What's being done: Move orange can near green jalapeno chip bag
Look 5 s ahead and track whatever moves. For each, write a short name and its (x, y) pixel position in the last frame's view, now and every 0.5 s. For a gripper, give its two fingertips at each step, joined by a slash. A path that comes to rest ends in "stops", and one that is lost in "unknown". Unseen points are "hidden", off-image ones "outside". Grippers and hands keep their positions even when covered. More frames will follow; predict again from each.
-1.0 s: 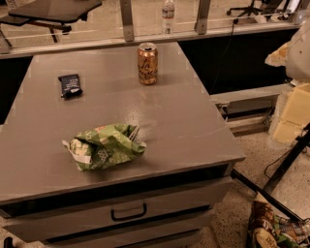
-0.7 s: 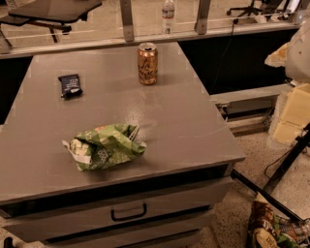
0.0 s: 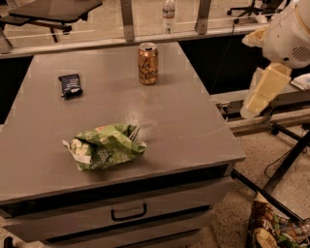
orange soda can: (148, 64) (148, 64) (148, 64) (148, 64) (148, 64) (145, 66) (143, 67) (149, 66) (155, 65) (152, 73) (146, 91)
robot gripper: (247, 114)/(244, 41) (211, 90)/(218, 31) (175, 66)/(192, 21) (160, 65)/(179, 30) (146, 66)/(164, 33) (141, 66)/(155, 39) (136, 66)/(147, 46) (142, 65)/(152, 44) (148, 63)/(157, 42) (145, 72)/(154, 47) (139, 91)/(146, 61)

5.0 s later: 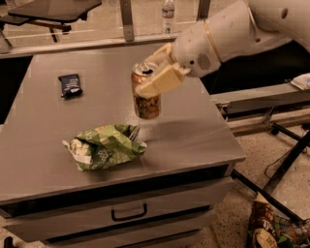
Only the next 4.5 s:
orange soda can: (146, 91) (152, 101) (155, 107) (155, 108) (149, 114) (142, 120) (141, 120) (140, 122) (140, 124) (140, 124)
green jalapeno chip bag: (105, 147) (105, 147) (105, 147) (105, 147) (102, 147) (100, 148) (98, 148) (97, 150) stops
robot gripper: (139, 91)/(146, 61) (145, 102)/(152, 73) (148, 108)/(154, 79) (150, 109)/(154, 81) (144, 116)/(147, 87) (138, 122)/(140, 93) (136, 122)/(139, 93) (137, 128)/(138, 92) (142, 142)/(139, 85) (159, 140)/(154, 73)

